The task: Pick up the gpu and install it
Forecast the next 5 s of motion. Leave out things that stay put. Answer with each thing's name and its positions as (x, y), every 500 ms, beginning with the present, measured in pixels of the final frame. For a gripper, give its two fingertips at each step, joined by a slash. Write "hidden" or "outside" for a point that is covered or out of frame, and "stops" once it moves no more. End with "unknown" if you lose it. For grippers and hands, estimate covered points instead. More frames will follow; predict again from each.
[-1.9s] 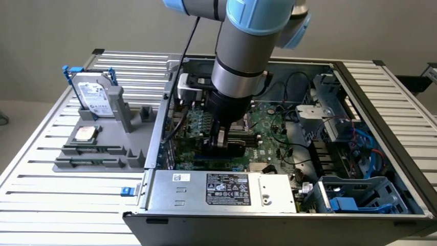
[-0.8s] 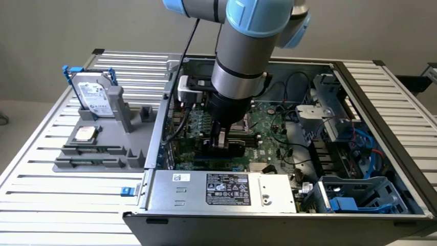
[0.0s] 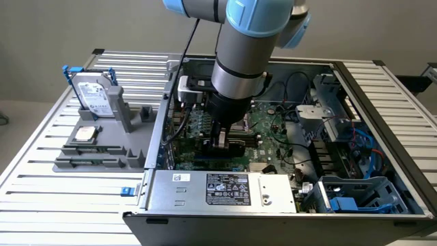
gripper: (212, 145)/(212, 152) (212, 144)/(212, 153) (212, 140)/(212, 156) (212, 139)/(212, 157) (212, 136)/(212, 154) (212, 131)/(212, 149) (212, 128)/(212, 147) (212, 128)/(212, 147) (212, 129)/(212, 147) (214, 130)/(215, 148) (215, 132)/(217, 150)

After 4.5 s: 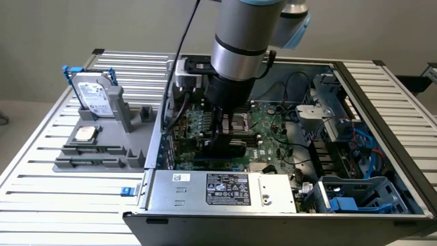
gripper: (214, 130)/(215, 148) (215, 132)/(217, 150) (214, 133)/(216, 151) (211, 134)/(213, 152) (211, 134)/(213, 152) (211, 137)/(212, 150) stops

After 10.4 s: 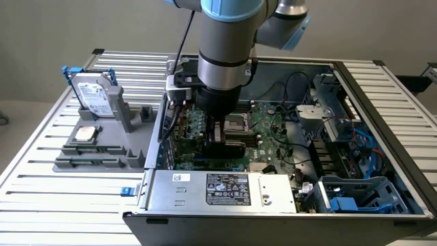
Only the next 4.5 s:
gripper: (210, 142)/(210, 149) (209, 137)/(211, 152) (209, 130)/(211, 151) (209, 118)/(212, 147) (209, 109)/(213, 140) (209, 103)/(213, 131) (209, 102)/(212, 125) (210, 107)/(211, 122) (210, 111)/(211, 119) (210, 113)/(211, 116)

